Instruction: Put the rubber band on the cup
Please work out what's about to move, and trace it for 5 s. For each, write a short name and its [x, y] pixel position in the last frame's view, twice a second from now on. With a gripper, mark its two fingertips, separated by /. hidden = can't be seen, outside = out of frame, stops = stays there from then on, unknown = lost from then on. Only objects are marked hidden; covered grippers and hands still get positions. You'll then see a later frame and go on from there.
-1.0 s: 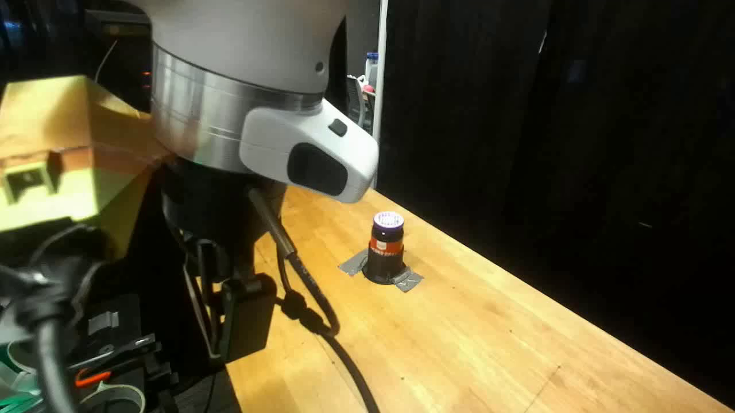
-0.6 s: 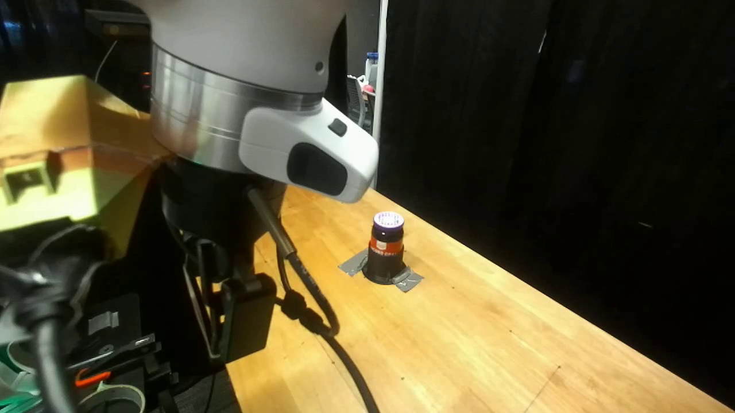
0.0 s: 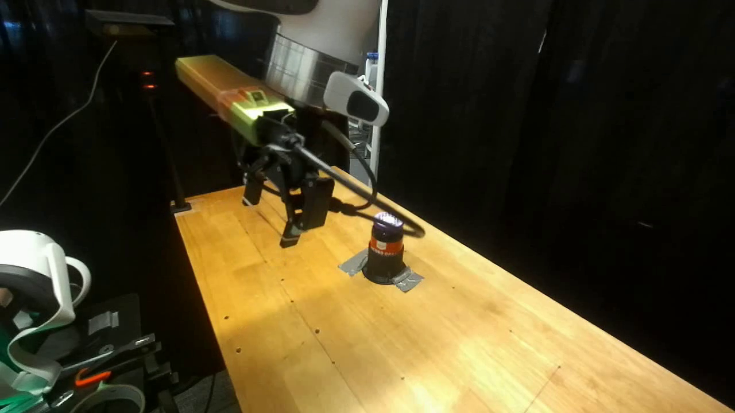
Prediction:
thin rubber band: [269, 220] [330, 188] [393, 189] [407, 219] [397, 221] [412, 221] [405, 220] [399, 218] [399, 220] [384, 226] [376, 233]
gripper: [285, 249]/[250, 209] [346, 204]/[315, 181] [410, 201]/[384, 187] [420, 233]/[395, 219] [409, 236]/[384, 219] [425, 234]/[401, 218] [431, 224]/[406, 208] [408, 225]/[384, 208] [410, 235]/[386, 217] [395, 243]/[371, 222] [386, 252]/[361, 230]

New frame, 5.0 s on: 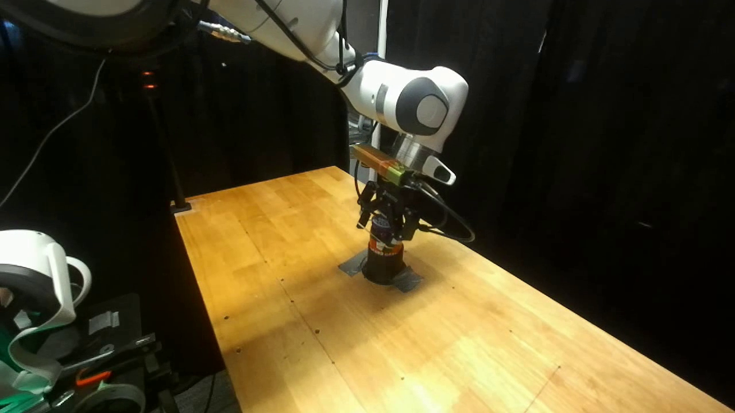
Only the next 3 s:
thin rubber band: [376, 233] hidden hidden hidden hidden [380, 242] [378, 248]
gripper: [386, 252]/[361, 230] [379, 255]/[366, 242] [375, 265]/[373, 263] [374, 246]/[371, 243] [371, 228]/[368, 225] [372, 243]/[369, 240] [365, 230]/[361, 227]

